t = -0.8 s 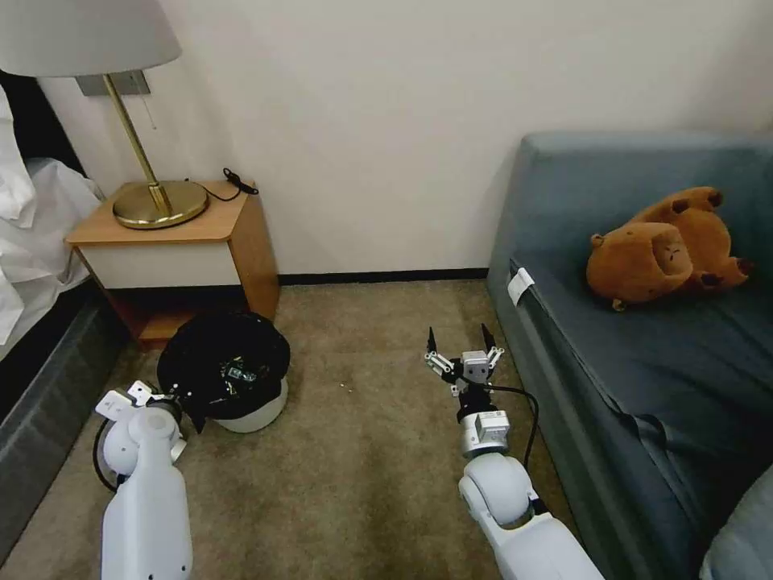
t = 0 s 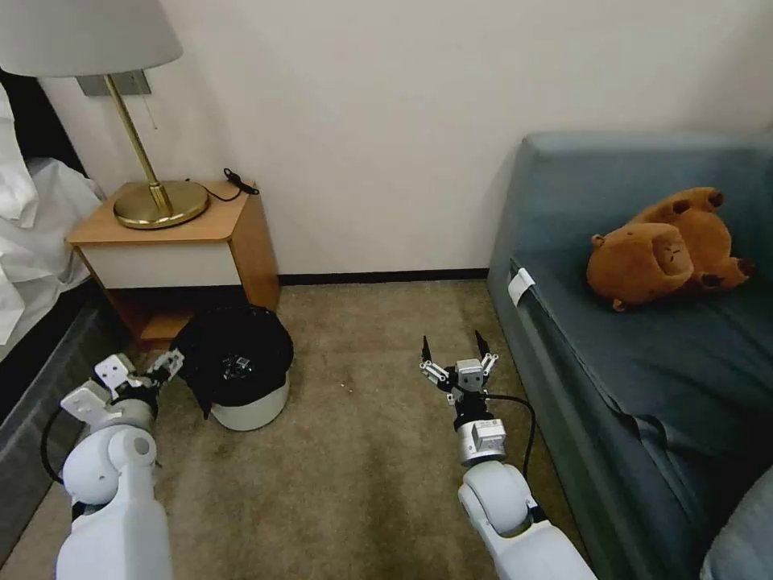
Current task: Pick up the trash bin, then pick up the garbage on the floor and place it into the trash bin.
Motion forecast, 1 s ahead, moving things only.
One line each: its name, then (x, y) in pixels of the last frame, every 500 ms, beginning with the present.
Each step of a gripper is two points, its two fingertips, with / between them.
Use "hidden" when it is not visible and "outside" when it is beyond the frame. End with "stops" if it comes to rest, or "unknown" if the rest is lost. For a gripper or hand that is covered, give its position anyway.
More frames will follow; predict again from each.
robot's left gripper: (135, 374)/(177, 346) (161, 321)/(213, 315) (190, 341)/(241, 336)
robot's right gripper: (475, 335)/(425, 340) (491, 334)/(440, 335) (503, 333)/(452, 333)

